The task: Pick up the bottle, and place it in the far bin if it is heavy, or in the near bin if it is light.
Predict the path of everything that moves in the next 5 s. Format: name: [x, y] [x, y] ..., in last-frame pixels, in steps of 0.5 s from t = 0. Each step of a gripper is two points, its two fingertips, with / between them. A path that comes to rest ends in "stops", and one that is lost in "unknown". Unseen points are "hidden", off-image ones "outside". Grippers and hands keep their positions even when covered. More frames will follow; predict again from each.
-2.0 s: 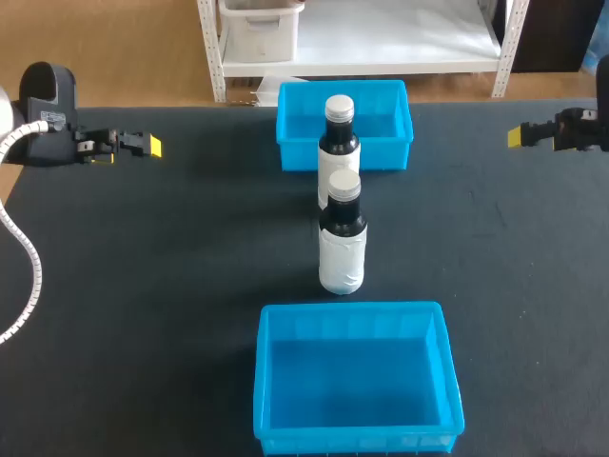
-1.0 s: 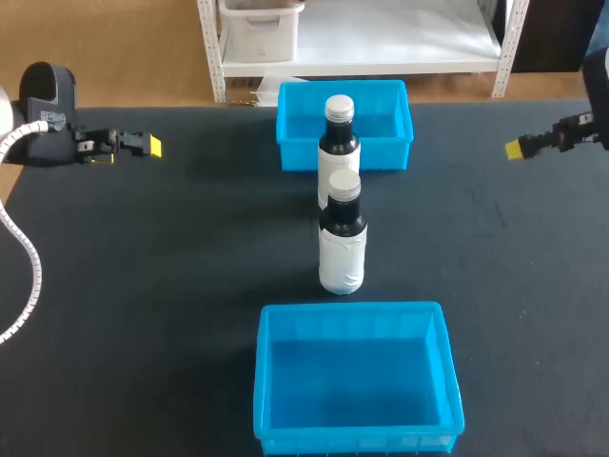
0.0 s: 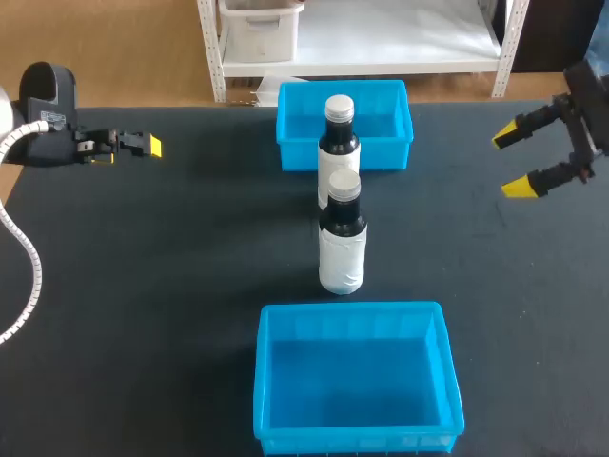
dark bottle with white label and cap: [343, 233] [343, 233] [343, 233] [343, 233] [343, 233] [343, 233] [343, 234] [365, 215] [414, 186] [444, 178] [418, 211]
robot's right gripper: [504, 189]/[496, 145] [444, 213]/[438, 167] [398, 213]/[394, 170] [361, 226]/[355, 183] [340, 230]/[335, 189] [337, 230]/[333, 192] [333, 219]/[331, 199] [347, 199]/[346, 180] [406, 164]/[408, 146] [443, 152]/[441, 132] [422, 186]/[409, 162]

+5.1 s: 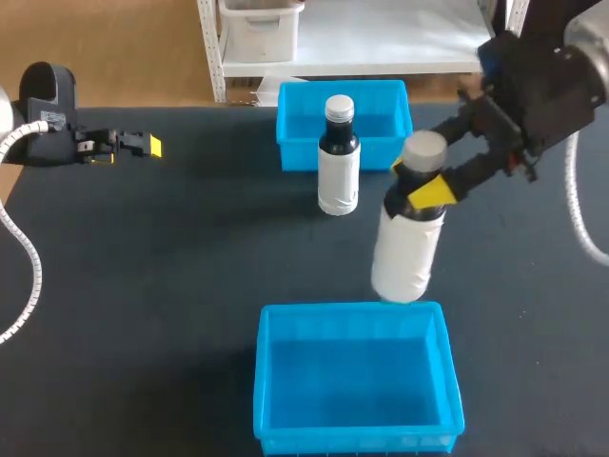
dark bottle with white label and cap: [410, 219] [353, 272] [320, 315] [311, 336] [305, 345] stops
robot's right gripper: [409, 199]/[394, 174] [346, 255]/[328, 230] [313, 305]/[293, 280] [307, 325]/[288, 301] [313, 333]/[282, 293] [376, 297]/[343, 252] [442, 186]/[432, 149] [409, 152]/[404, 117] [369, 143]/[362, 112] [346, 147]/[341, 117] [337, 147]/[333, 124]

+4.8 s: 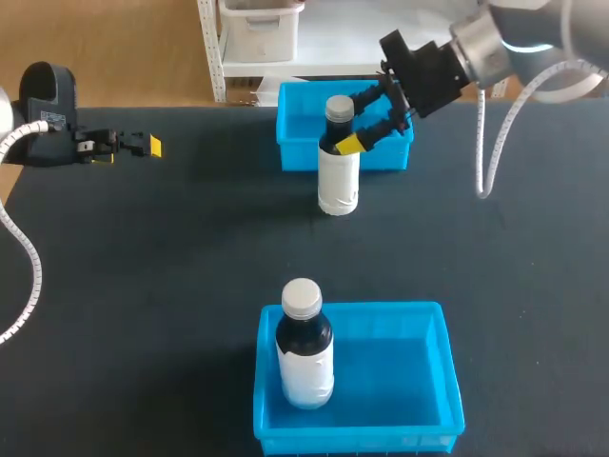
dark bottle with white label and cap: [339, 157] [339, 157] [339, 158] [352, 154] [374, 147] [416, 128] [444, 103] [427, 65] [377, 58] [341, 72] [325, 84]
robot's right gripper: [338, 149]/[334, 121] [335, 149]/[331, 124] [331, 142]/[329, 126] [332, 137]/[330, 124] [361, 125]/[360, 112] [410, 104]/[409, 91] [444, 79]/[446, 65] [420, 40]/[424, 25] [369, 35]/[371, 20] [330, 49]/[332, 34] [313, 64]/[318, 49]

